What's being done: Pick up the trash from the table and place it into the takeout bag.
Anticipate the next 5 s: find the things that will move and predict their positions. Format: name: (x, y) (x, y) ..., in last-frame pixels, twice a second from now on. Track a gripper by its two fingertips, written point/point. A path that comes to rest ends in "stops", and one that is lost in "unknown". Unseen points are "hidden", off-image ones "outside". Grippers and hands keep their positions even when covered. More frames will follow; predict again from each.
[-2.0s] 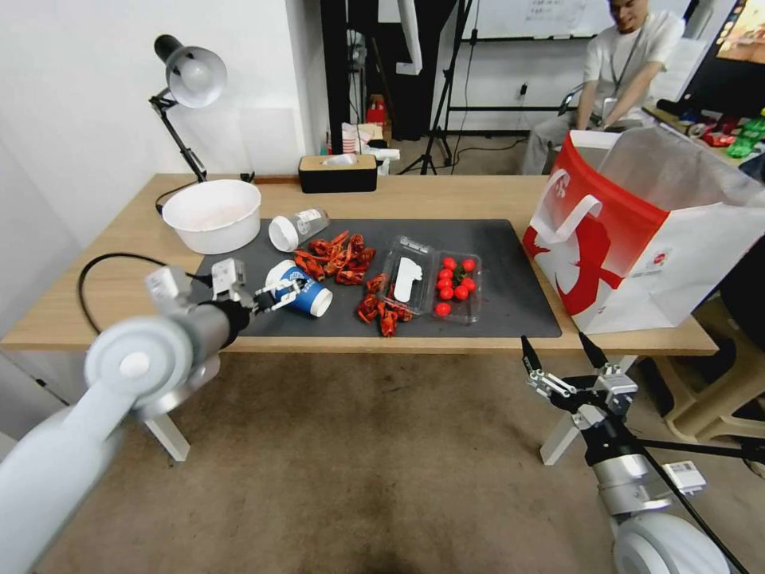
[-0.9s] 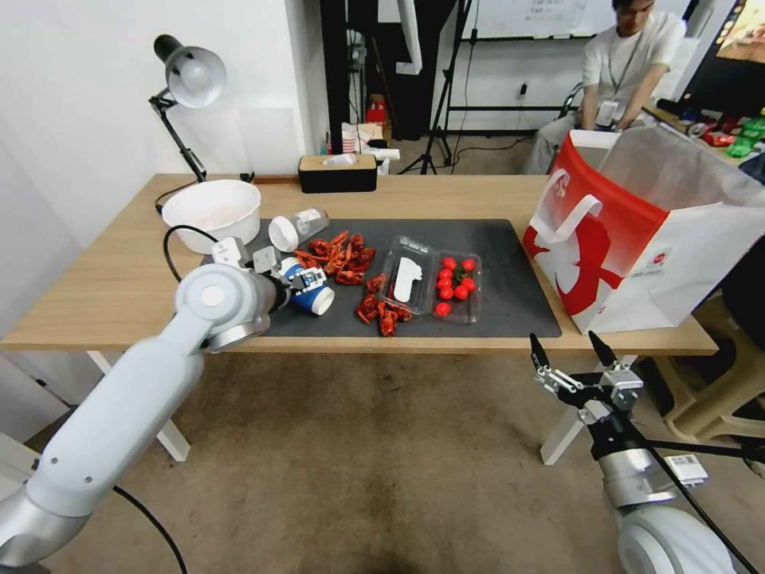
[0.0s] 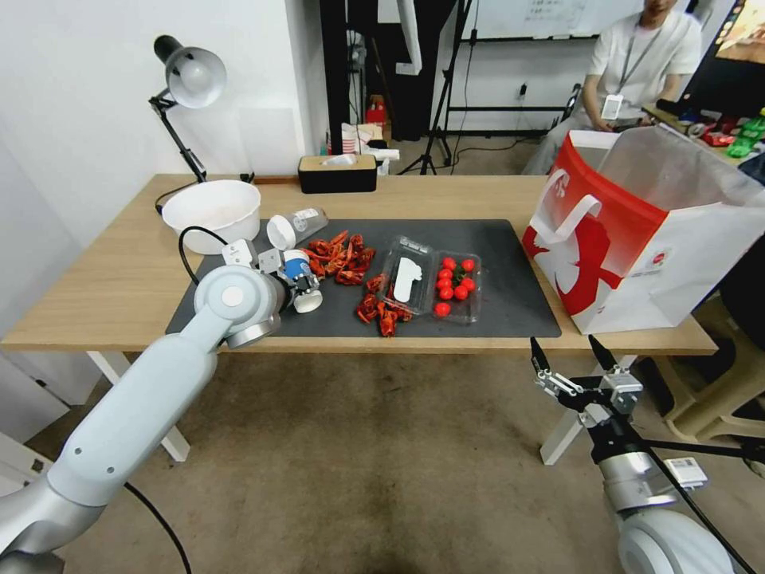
blue paper cup with white lid: (300, 281) (338, 176) (423, 136) (540, 141) (656, 145) (678, 153) hidden hidden hidden hidden hidden
robot's left gripper: (294, 295)/(316, 284) (300, 191)/(314, 186) (471, 117)/(490, 119) (621, 82)/(642, 93) (662, 139)/(677, 156) (649, 148)/(677, 179) (543, 130)/(596, 169) (375, 211)/(426, 243) (282, 282)/(338, 302) (214, 319)/(279, 328) (186, 352)/(254, 353)
robot's right gripper: (592, 335)/(535, 337) (592, 333)/(535, 335) (595, 332)/(537, 334) (603, 338)/(544, 338) (610, 342)/(550, 342) (612, 345)/(552, 344) (608, 343)/(548, 342) (600, 339)/(539, 340) (595, 341)/(535, 343) (590, 342)/(531, 344) (587, 347)/(528, 348)

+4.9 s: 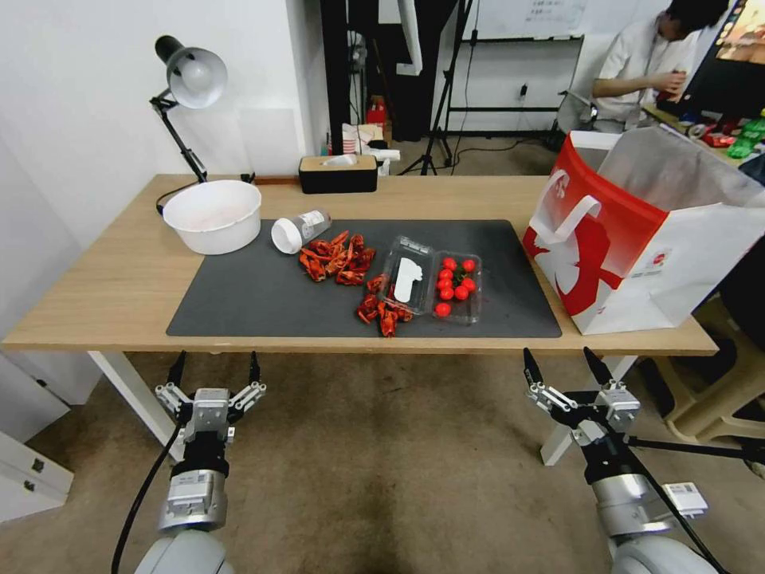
robot's left gripper: (188, 345)/(256, 346) (187, 366)/(253, 365) (188, 366)/(254, 365) (173, 312)/(238, 315) (225, 190)/(277, 215) (280, 187)/(316, 215) (290, 194)/(322, 221) (287, 206)/(319, 230) (281, 219)/(314, 241) (283, 222)/(317, 241) (286, 224)/(309, 236)

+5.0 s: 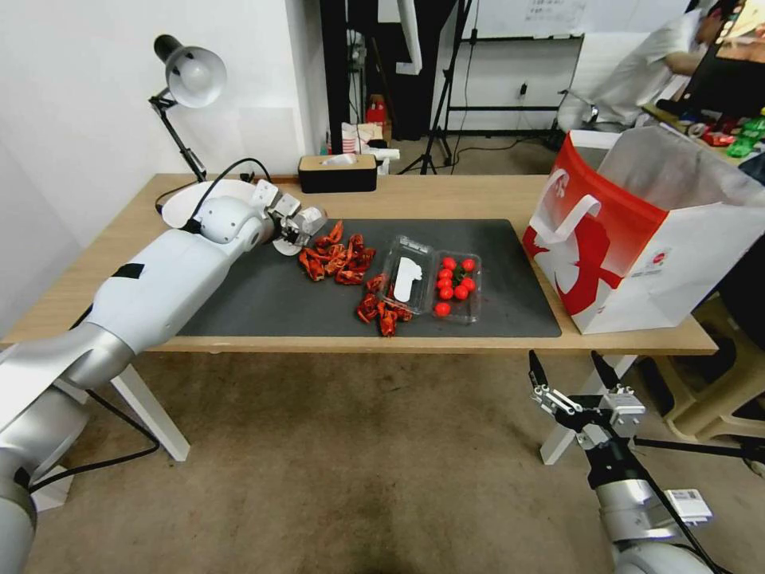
clear plastic cup with white lid: (299, 230) (305, 212) (390, 152) (503, 109) (593, 111) (657, 135) (672, 145) (659, 182) hidden hidden hidden
robot's left gripper: (286, 224)/(309, 236) (292, 210)/(312, 221) (364, 143)/(385, 158) (498, 90)/(522, 108) (619, 87)/(646, 108) (646, 132)/(666, 152) (647, 143)/(668, 166) (638, 116)/(681, 163) (588, 108)/(635, 149) (402, 156)/(445, 188) (297, 220)/(346, 242)

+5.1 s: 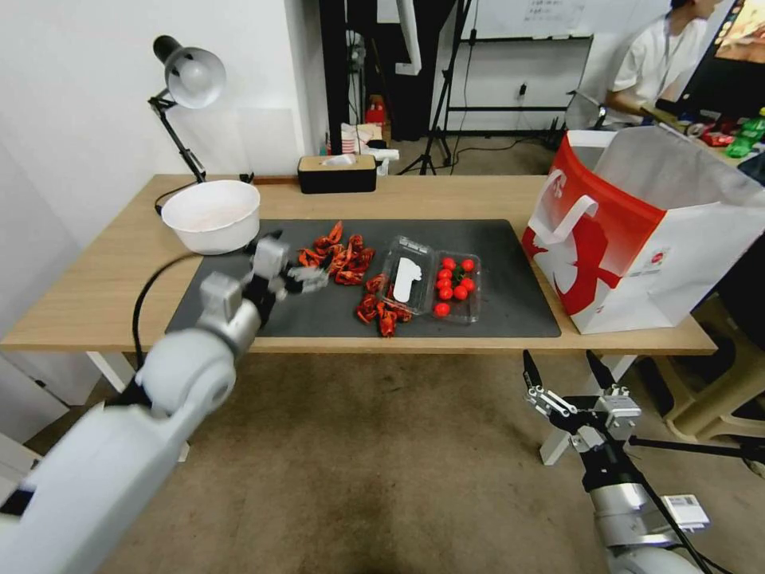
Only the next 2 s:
robot's left gripper: (289, 224)/(339, 245) (214, 295)/(273, 301) (209, 339)/(266, 341) (202, 343)/(259, 345) (211, 343)/(266, 345)
robot's right gripper: (590, 351)/(528, 351) (584, 348)/(522, 350) (572, 350)/(512, 354) (557, 369)/(501, 376) (551, 370)/(496, 376)

